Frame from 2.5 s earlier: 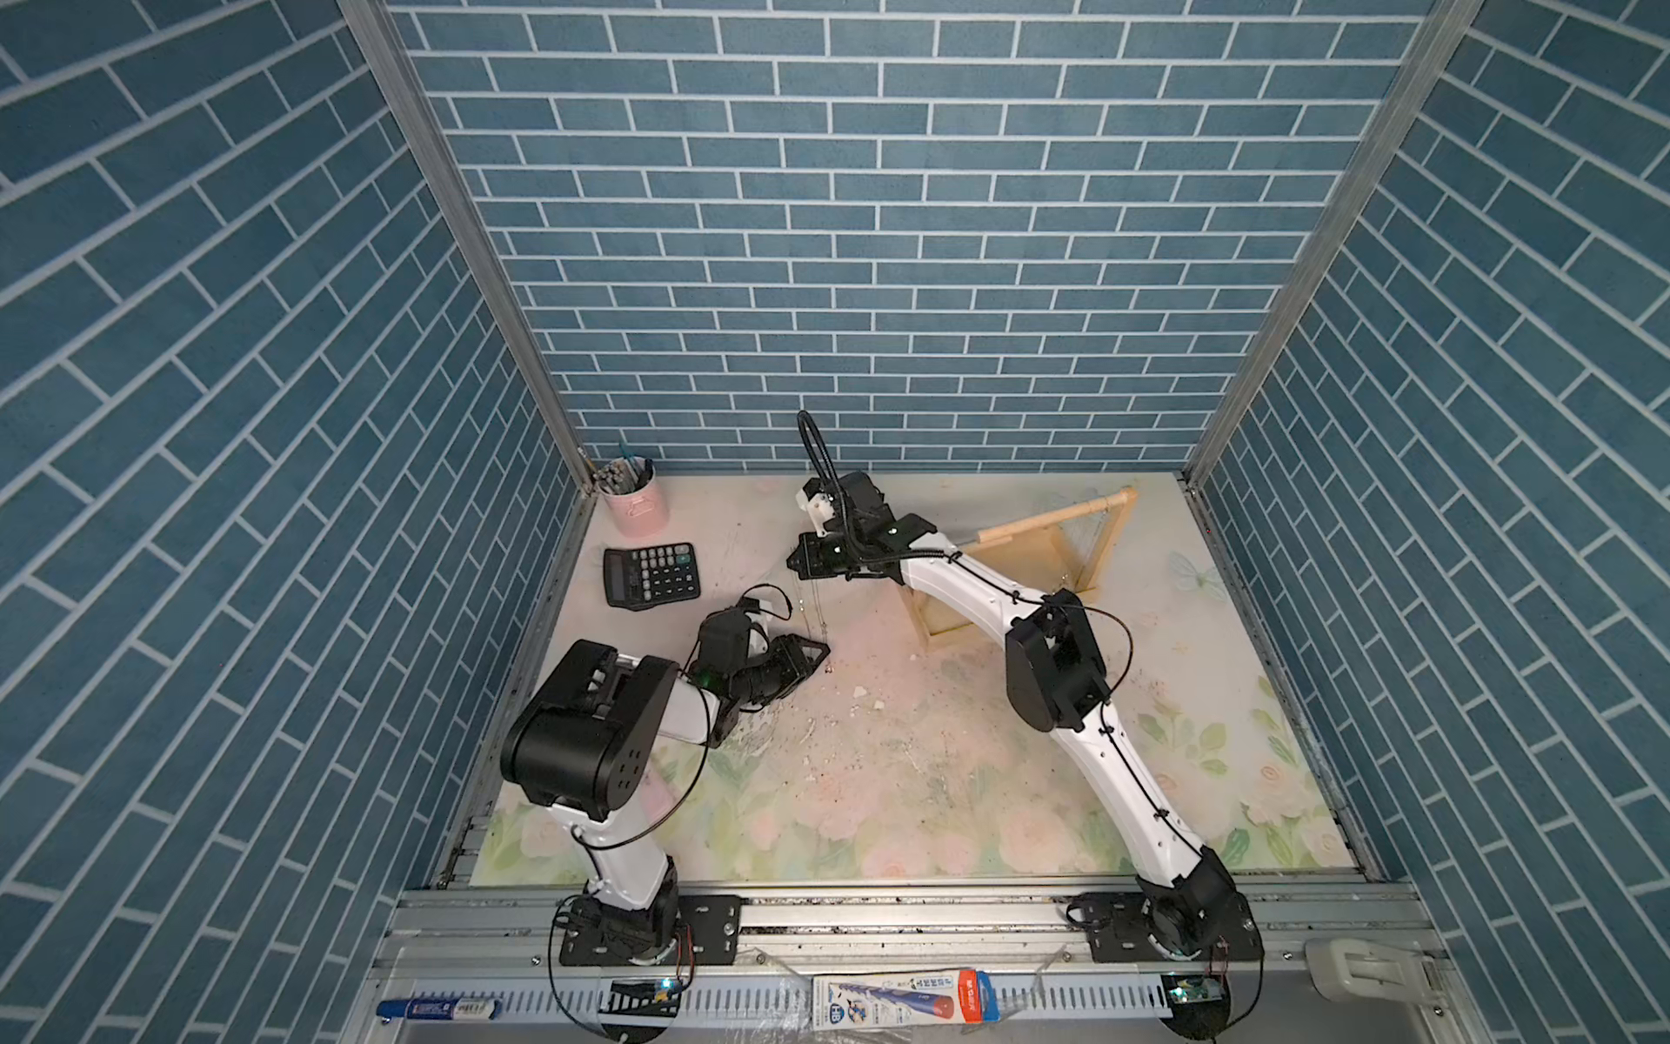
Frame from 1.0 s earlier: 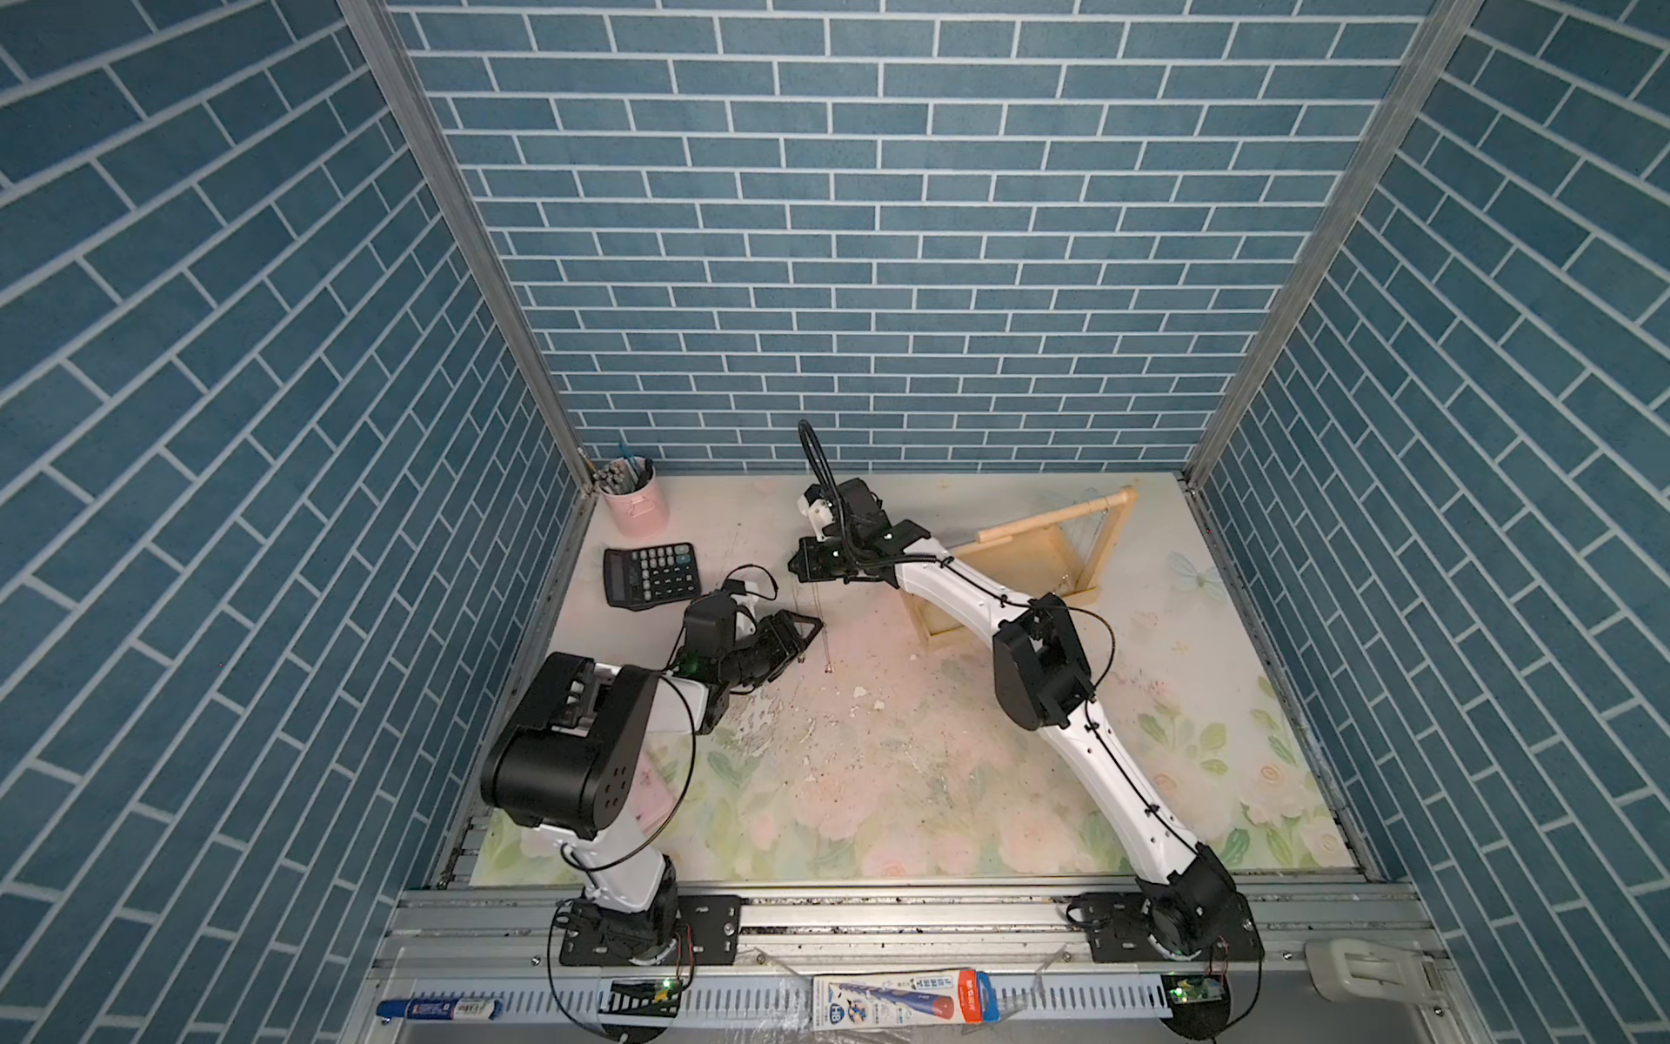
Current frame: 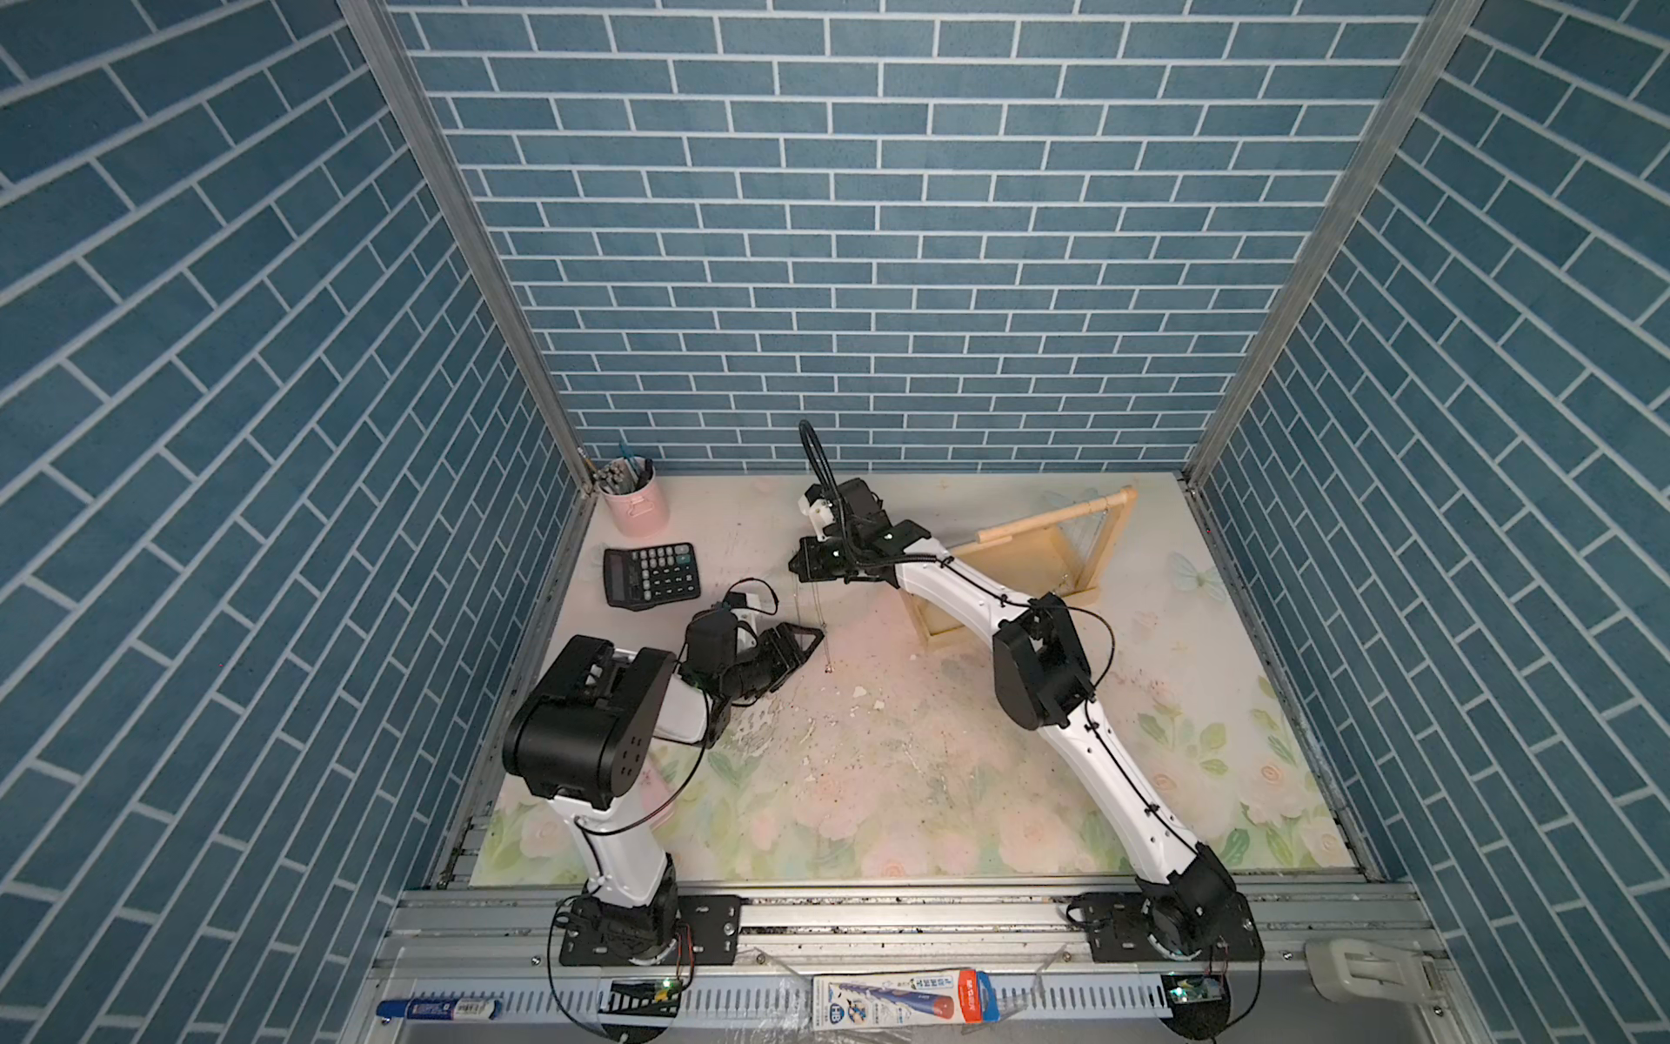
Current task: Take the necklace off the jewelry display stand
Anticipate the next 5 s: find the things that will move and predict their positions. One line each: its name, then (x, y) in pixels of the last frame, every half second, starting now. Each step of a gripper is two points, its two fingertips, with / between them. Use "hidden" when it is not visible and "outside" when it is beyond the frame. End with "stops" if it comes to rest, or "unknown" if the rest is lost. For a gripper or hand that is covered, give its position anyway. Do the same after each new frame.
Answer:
robot's left gripper: (803, 655)/(822, 636) (801, 657)/(820, 639) (800, 660)/(818, 642) (799, 661)/(817, 643) (798, 661)/(817, 643) (798, 662)/(817, 644) (798, 663)/(816, 644) (797, 665)/(815, 647) (795, 670)/(814, 649) (787, 652)/(817, 624) (768, 582)/(815, 562)
robot's right gripper: (789, 565)/(790, 565) (793, 578)/(793, 578) (793, 571)/(794, 571) (793, 572)/(793, 572) (789, 571)/(796, 571) (790, 569)/(797, 569) (793, 559)/(800, 559) (791, 556)/(801, 557) (783, 542)/(805, 545) (781, 495)/(817, 499) (845, 448)/(889, 452)

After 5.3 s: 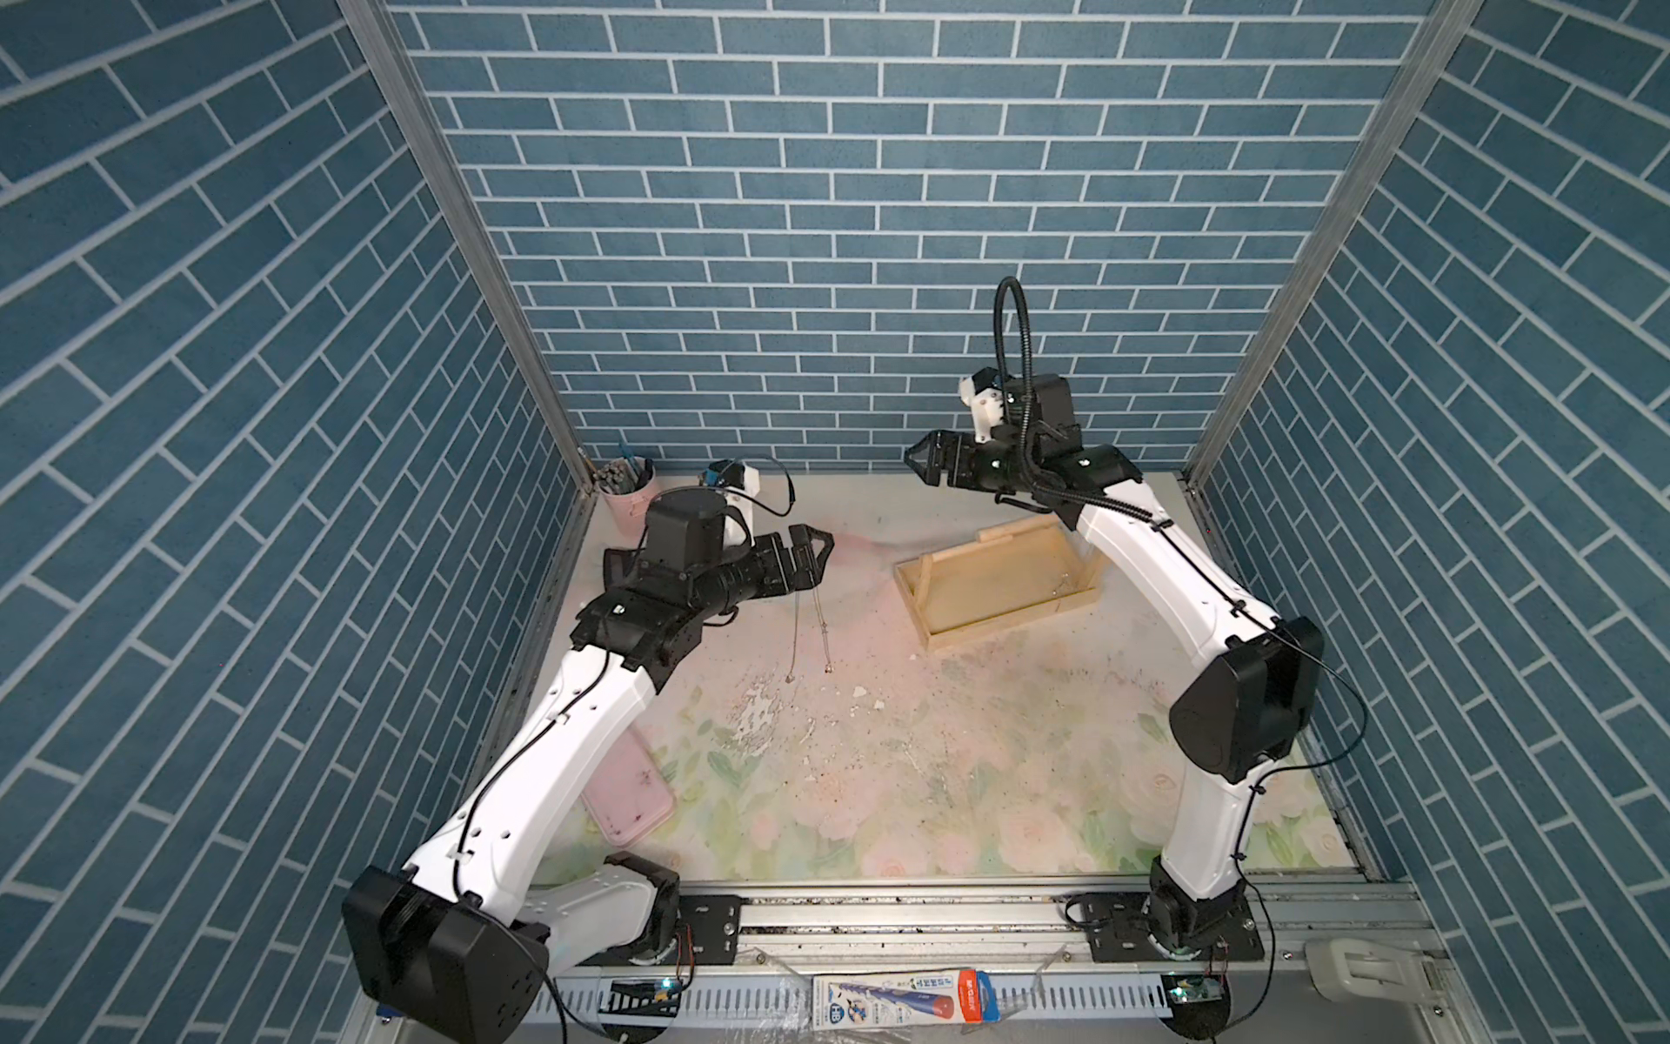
robot's left gripper: (772, 551)/(832, 541) (821, 493)/(893, 512) (866, 453)/(935, 484) (898, 458)/(962, 495) (920, 450)/(982, 486) (948, 457)/(1015, 484) (961, 480)/(1029, 495) (952, 502)/(1016, 507) (965, 507)/(1027, 509) stops
robot's right gripper: (906, 456)/(953, 462) (988, 465)/(1046, 470) (1044, 481)/(1108, 487) (1097, 483)/(1162, 501) (1103, 489)/(1168, 507) (1110, 503)/(1167, 520) (1095, 498)/(1130, 511) (1082, 508)/(1106, 517) (1071, 515)/(1095, 524) stops

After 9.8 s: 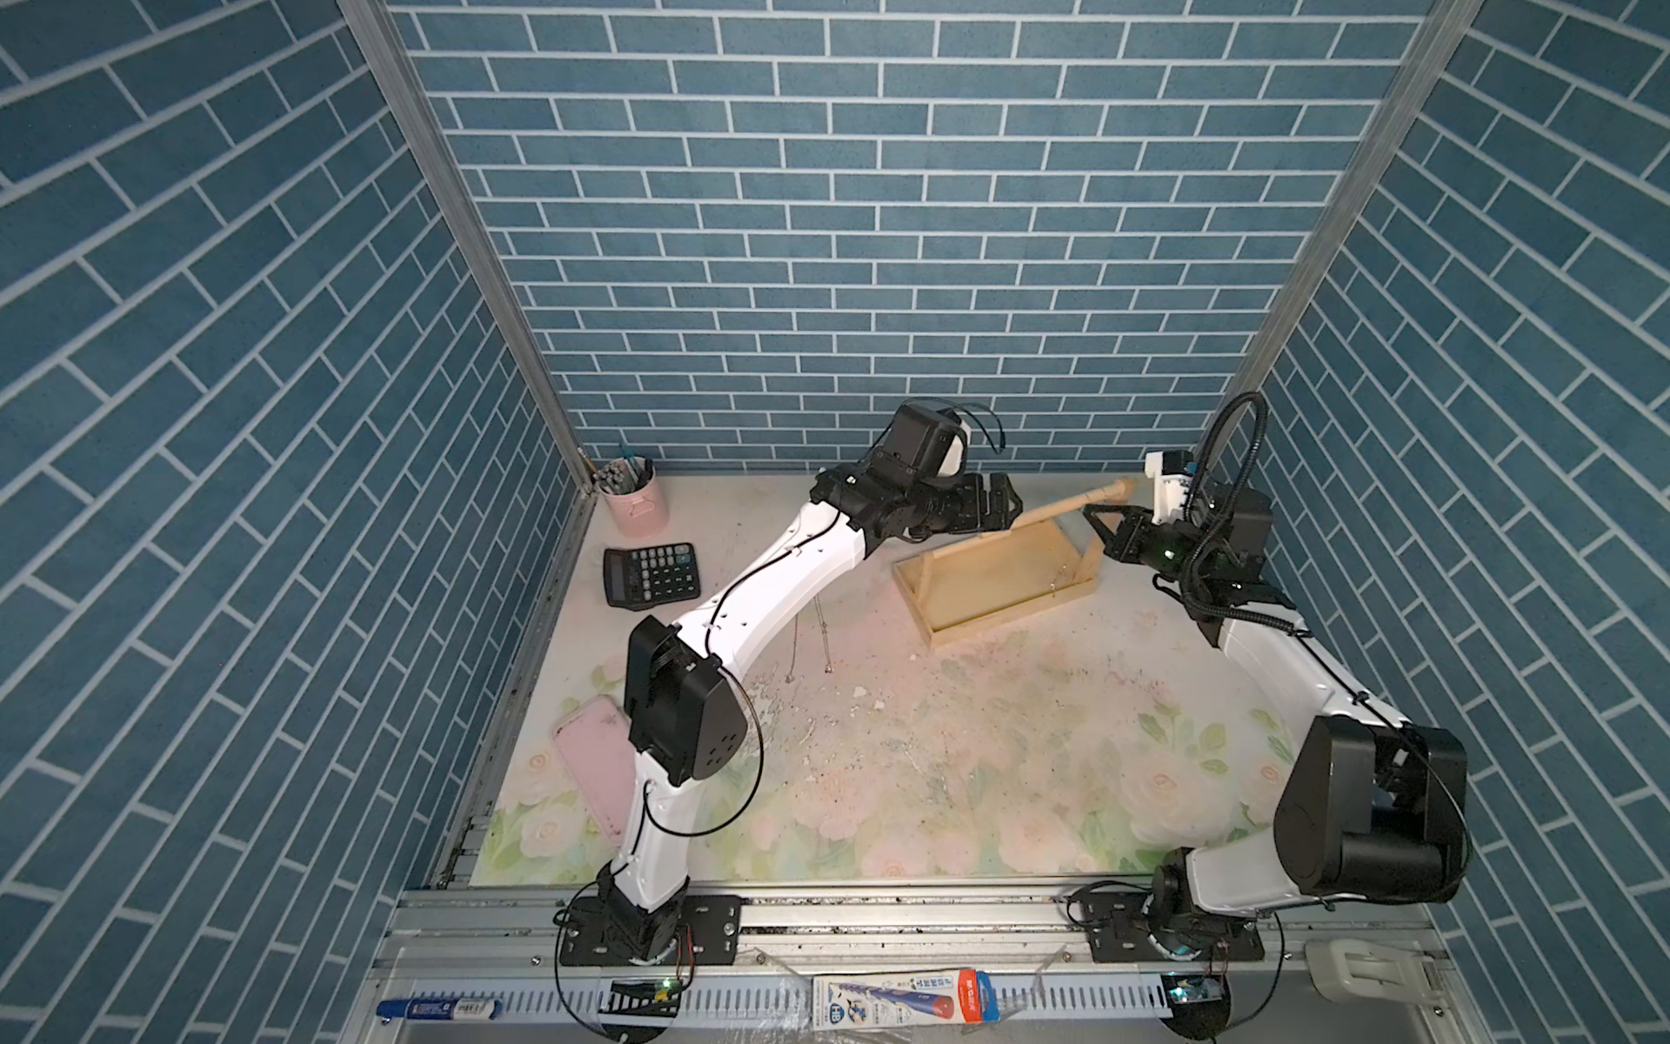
thin pendant necklace: (1059, 551) (1054, 545) (1041, 538) (1024, 536) (1007, 538) (992, 537) (975, 530) (960, 524) (951, 522) stops
robot's left gripper: (959, 514)/(1020, 506) (954, 528)/(1013, 520) (942, 536)/(998, 524) (938, 530)/(992, 517) (923, 548)/(969, 529) (925, 554)/(966, 537) (924, 555)/(963, 542) stops
robot's right gripper: (1085, 509)/(1086, 510) (1076, 507)/(1076, 507) (1066, 497)/(1066, 497) (1048, 483)/(1049, 483) (1028, 485)/(1028, 485) (1009, 480)/(1010, 480) (991, 465)/(992, 465) (967, 459)/(968, 459) (953, 451)/(954, 451) stops

